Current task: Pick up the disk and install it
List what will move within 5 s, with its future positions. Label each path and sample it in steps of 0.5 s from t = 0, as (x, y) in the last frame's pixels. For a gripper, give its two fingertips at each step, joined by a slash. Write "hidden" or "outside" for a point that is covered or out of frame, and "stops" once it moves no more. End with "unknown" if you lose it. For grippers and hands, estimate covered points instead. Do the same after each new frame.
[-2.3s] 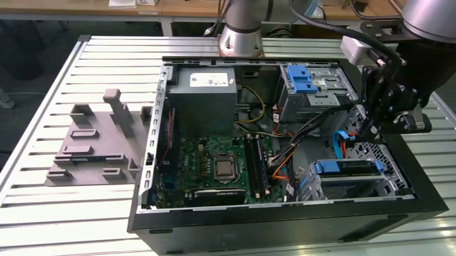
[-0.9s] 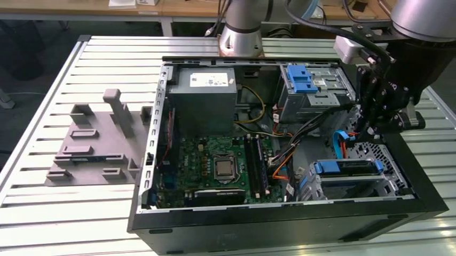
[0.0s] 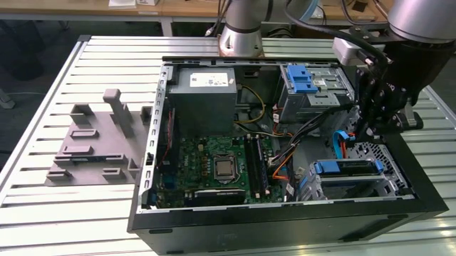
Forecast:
gripper: (360, 132)/(364, 139) (361, 134)/(364, 139) (362, 135)/(364, 138) (363, 135)/(365, 138) (360, 138)/(362, 141) (361, 142)/(363, 145) (361, 147)/(363, 150) (361, 147)/(363, 150) (361, 148)/(363, 151) (362, 151)/(363, 155) (361, 152)/(363, 155)

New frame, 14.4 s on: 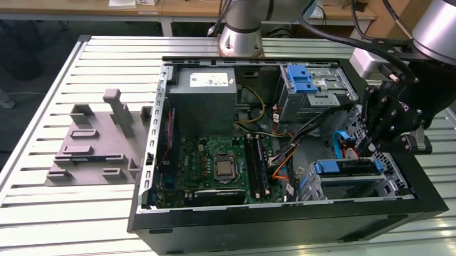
gripper: (363, 153)/(363, 153) (358, 154)/(358, 155) (355, 154)/(355, 154) (354, 151)/(354, 152) (355, 148)/(355, 148) (354, 145)/(354, 145) (354, 143)/(354, 143) (353, 141)/(353, 141) (352, 139)/(353, 141) (350, 135)/(353, 142) (349, 136)/(353, 143)

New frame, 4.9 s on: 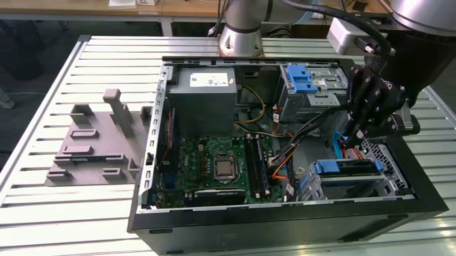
gripper: (349, 135)/(353, 143) (348, 137)/(351, 144) (346, 138)/(350, 145) (346, 140)/(348, 145) (347, 142)/(348, 144) (346, 141)/(348, 144) (346, 141)/(348, 144) (346, 140)/(347, 143) (345, 142)/(347, 145) (346, 145)/(347, 148) (346, 146)/(348, 149)

